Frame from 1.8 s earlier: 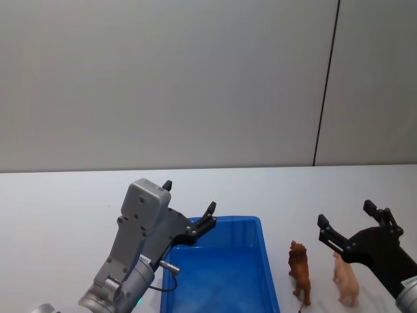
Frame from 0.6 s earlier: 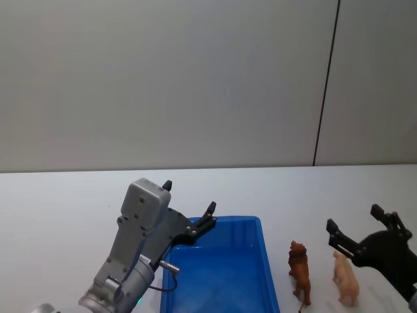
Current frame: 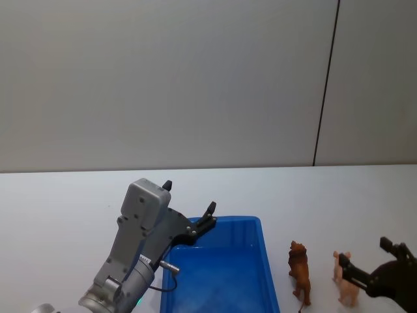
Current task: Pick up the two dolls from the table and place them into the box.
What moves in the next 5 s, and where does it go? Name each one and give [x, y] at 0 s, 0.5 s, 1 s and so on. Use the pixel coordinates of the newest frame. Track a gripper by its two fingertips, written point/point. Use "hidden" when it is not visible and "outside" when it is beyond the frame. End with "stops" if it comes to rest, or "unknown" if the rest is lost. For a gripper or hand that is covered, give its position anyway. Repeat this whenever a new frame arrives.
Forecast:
pink toy pig: [346, 278] [346, 278] [346, 278] [343, 276] [339, 257] [330, 228] [294, 214] [257, 241] [220, 269] [198, 286] [198, 286]
robot's right gripper: [342, 259]/[381, 243] [337, 281]/[374, 265] [331, 292]/[368, 279] [332, 290]/[355, 282] [338, 275]/[352, 270] [327, 238]/[342, 232] [289, 224]/[303, 216] [245, 240]/[265, 226] [249, 244]/[282, 221] [279, 249]/[314, 230] [293, 271]/[328, 255]

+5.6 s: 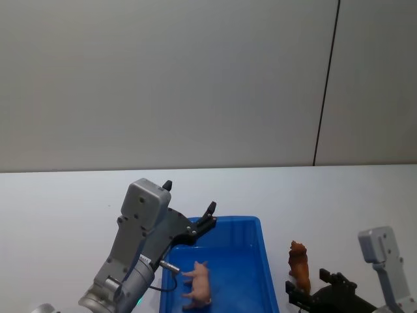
brown toy lion: [300, 272] [299, 263] [295, 249] [275, 218] [241, 261] [220, 288] stops
robot's left gripper: [169, 182]/[211, 202] [169, 182]/[211, 202] [169, 182]/[211, 202] [169, 182]/[211, 202] [169, 182]/[211, 202] [169, 182]/[211, 202] [169, 182]/[211, 202] [153, 188]/[196, 208] [113, 223]/[157, 237] [97, 261]/[141, 273] [94, 276]/[136, 288]
robot's right gripper: [288, 286]/[320, 274] [293, 282]/[310, 276] [299, 260]/[309, 256] [276, 231]/[286, 225] [237, 235]/[254, 225] [239, 241]/[270, 222] [270, 247]/[303, 227] [282, 250]/[315, 230] [285, 251]/[319, 231] stops

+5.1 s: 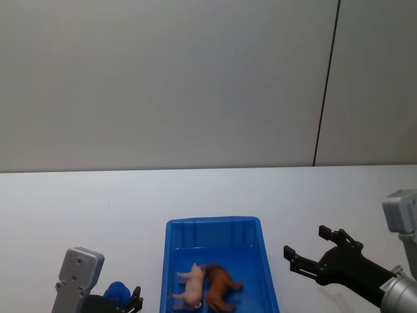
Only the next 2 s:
blue toy figure: [117, 296] [117, 296] [136, 287] [168, 271] [201, 256]
robot's left gripper: [94, 276]/[136, 288] [102, 281]/[132, 290] [107, 281]/[127, 287] [121, 240]/[137, 246] [167, 209]/[188, 219]

